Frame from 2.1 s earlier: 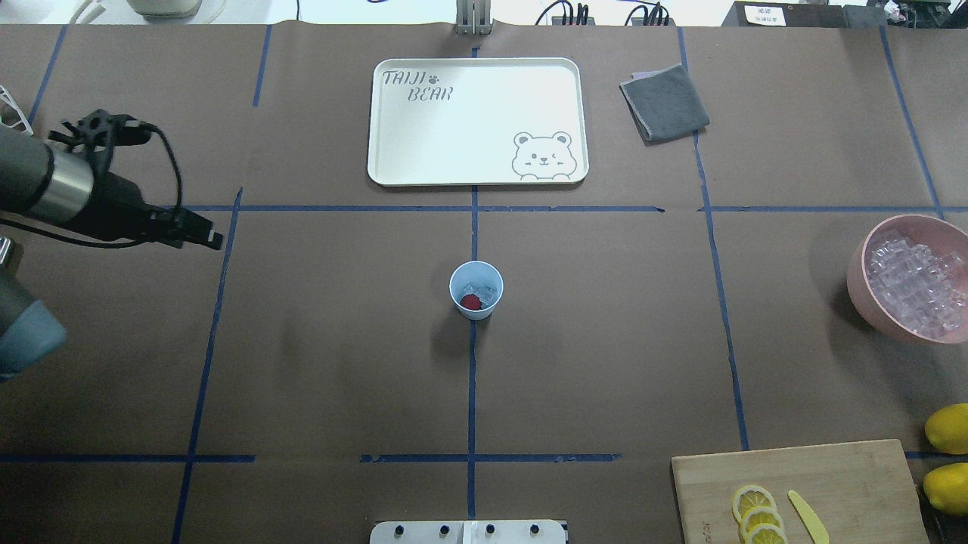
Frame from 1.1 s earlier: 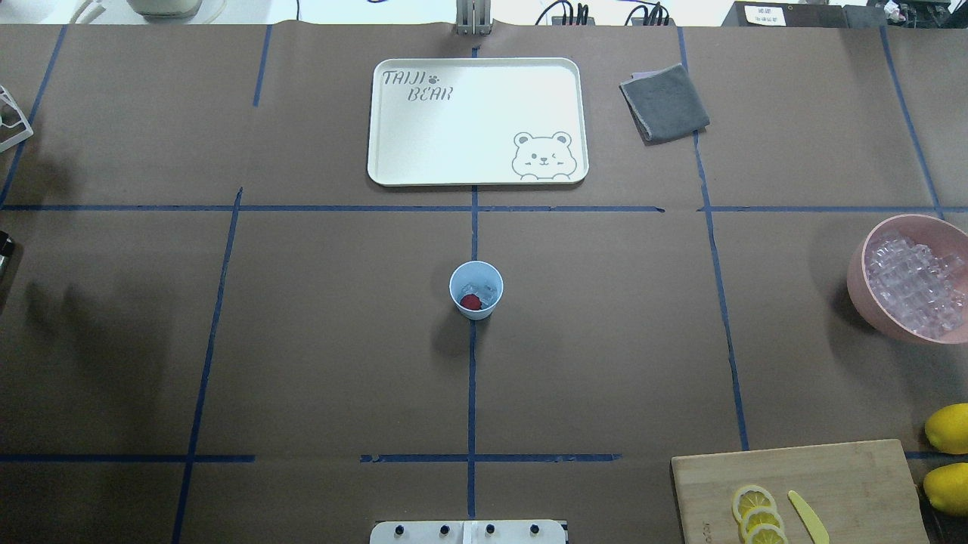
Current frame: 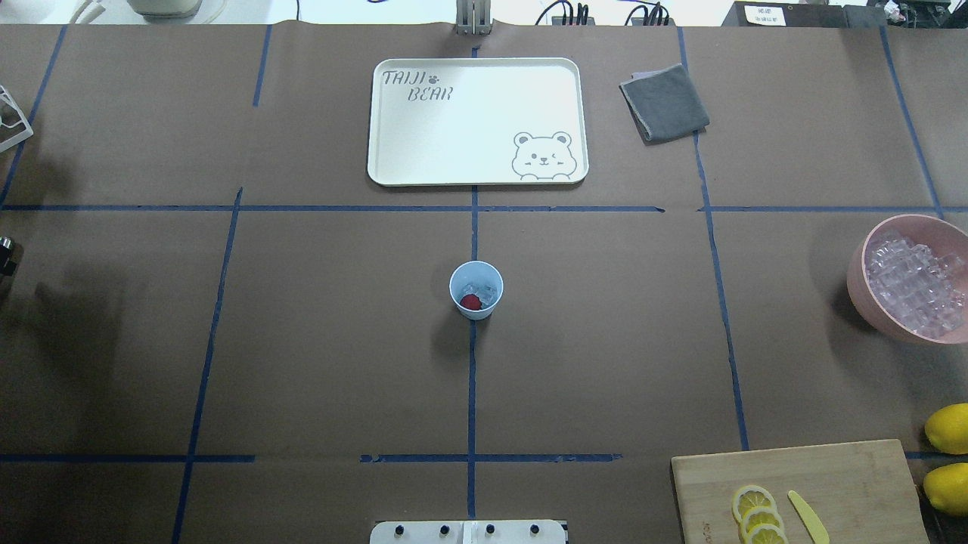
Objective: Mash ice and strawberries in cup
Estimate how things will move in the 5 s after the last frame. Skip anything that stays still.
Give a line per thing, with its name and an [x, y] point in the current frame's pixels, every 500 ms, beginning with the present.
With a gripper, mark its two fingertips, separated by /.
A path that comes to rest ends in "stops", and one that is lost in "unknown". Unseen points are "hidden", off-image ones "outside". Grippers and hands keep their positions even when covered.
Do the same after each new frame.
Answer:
steel muddler with black tip: [5, 266] [5, 266] [6, 270] [8, 275] [11, 281] [96, 275] [253, 258] [389, 240] [478, 218] [493, 216] [487, 242]
robot's left gripper: outside/[12, 262] outside/[17, 260] outside/[18, 262] outside/[14, 263] [9, 255]/[25, 256] [80, 215]/[93, 218] [252, 207]/[263, 215] [418, 184]/[430, 199] [489, 170]/[503, 187] [496, 170]/[511, 187] [491, 202]/[505, 219]

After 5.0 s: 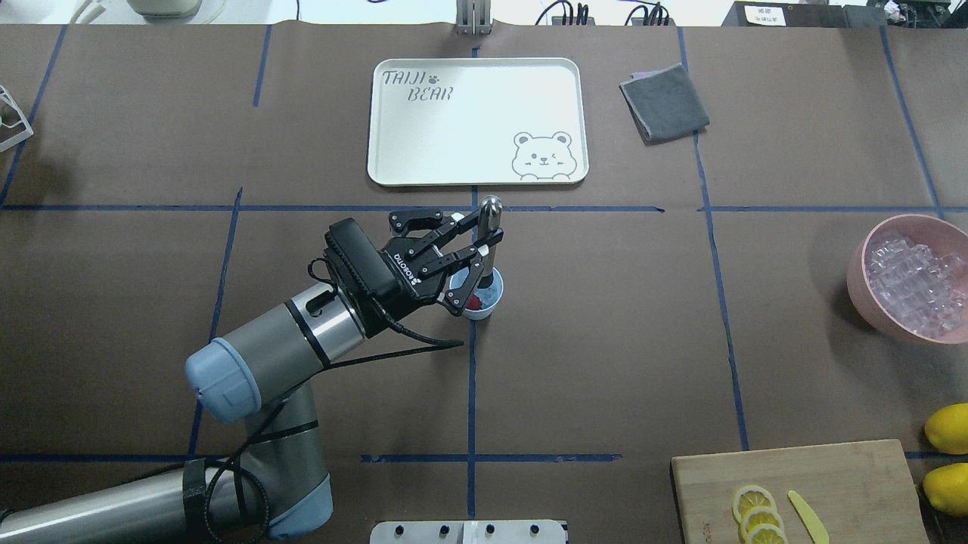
steel muddler with black tip: [487, 243] [486, 260] [486, 266] [486, 272] [488, 263] [490, 245] [459, 198] [398, 156] [259, 172] [119, 189] hidden
robot's left gripper: [490, 203]/[504, 220] [491, 225]/[504, 241] [491, 236]/[505, 253] [491, 236]/[504, 253] [494, 227]/[508, 244] [492, 195]/[507, 213] [458, 146]/[475, 163] [401, 113]/[419, 127] [295, 135]/[312, 147] [119, 138]/[135, 147] [26, 201]/[44, 205]

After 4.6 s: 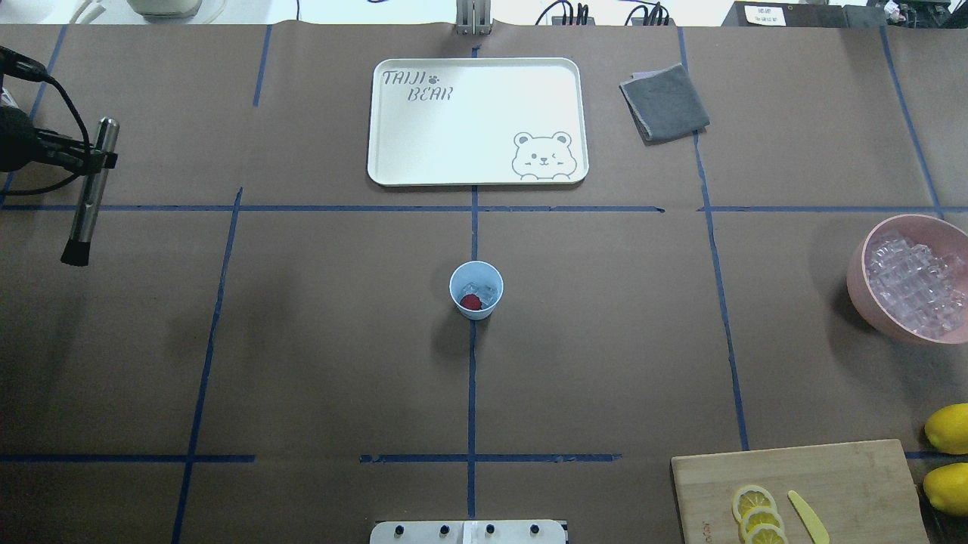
steel muddler with black tip: [91, 192] hidden hidden hidden hidden hidden hidden [5, 266] stops
robot's left gripper: [94, 146]/[110, 153] [14, 217]/[33, 220] outside/[4, 256] outside outside/[1, 264] outside/[7, 263] outside/[8, 263] outside/[17, 263] outside/[29, 254] outside/[6, 223] outside

